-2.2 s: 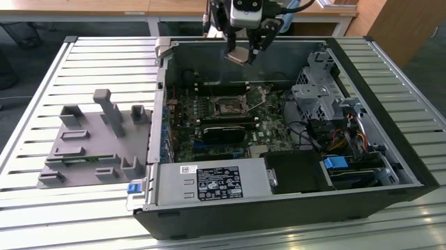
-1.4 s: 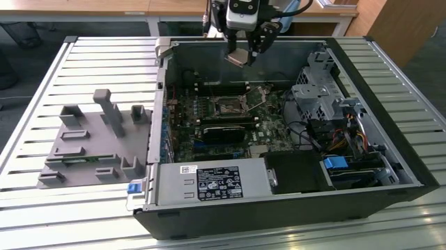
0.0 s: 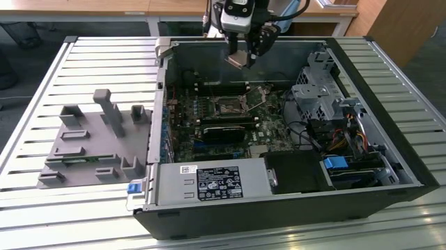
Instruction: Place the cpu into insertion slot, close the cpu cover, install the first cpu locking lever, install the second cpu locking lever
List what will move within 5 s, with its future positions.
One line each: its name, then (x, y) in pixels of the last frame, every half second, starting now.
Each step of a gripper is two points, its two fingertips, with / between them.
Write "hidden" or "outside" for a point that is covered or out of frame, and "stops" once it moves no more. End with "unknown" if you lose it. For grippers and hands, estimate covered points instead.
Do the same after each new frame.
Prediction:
silver CPU chip: (238, 59) (238, 60) (238, 61) (238, 62) (239, 63) (239, 64) (239, 65) (239, 67) (240, 69) (240, 71) (239, 73)
gripper: (249, 69)/(233, 59) (248, 70)/(233, 59) (248, 71)/(234, 60) (248, 72)/(235, 61) (248, 73)/(236, 61) (247, 75)/(237, 62) (247, 76)/(238, 63) (246, 78)/(239, 65) (245, 80)/(240, 67) (244, 83)/(240, 69) (244, 85)/(240, 71)

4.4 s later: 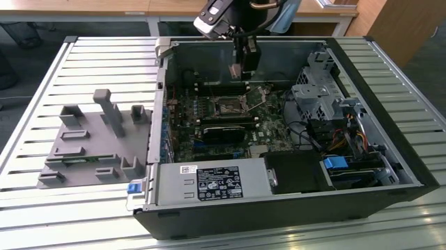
silver CPU chip: (240, 71) (239, 73) (238, 75) (237, 76) (236, 79) (235, 82) (234, 84) (234, 86) (233, 88) (233, 90) (232, 92)
gripper: (244, 82)/(240, 69) (244, 84)/(240, 71) (243, 85)/(239, 72) (242, 88)/(238, 74) (240, 90)/(237, 77) (239, 92)/(236, 79) (238, 95)/(235, 82) (237, 97)/(234, 84) (237, 99)/(234, 86) (236, 101)/(233, 88) (235, 103)/(233, 90)

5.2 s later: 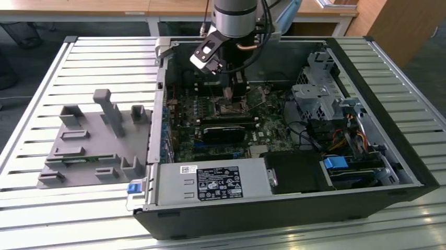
silver CPU chip: (232, 93) (231, 95) (231, 97) (230, 99) (230, 101) (230, 102) stops
gripper: (235, 103)/(233, 91) (235, 105)/(232, 93) (234, 107)/(231, 94) (232, 108)/(230, 96) (232, 110)/(229, 97) (232, 111)/(229, 98) (231, 112)/(229, 99) stops

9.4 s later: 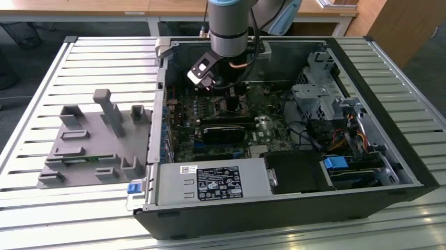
gripper: (230, 114)/(228, 100) (230, 113)/(228, 99) (230, 111)/(228, 98) (229, 110)/(228, 101) (230, 108)/(230, 104) (230, 106)/(230, 106) (230, 106)/(230, 105) (230, 105)/(230, 105) (230, 104)/(230, 104) stops

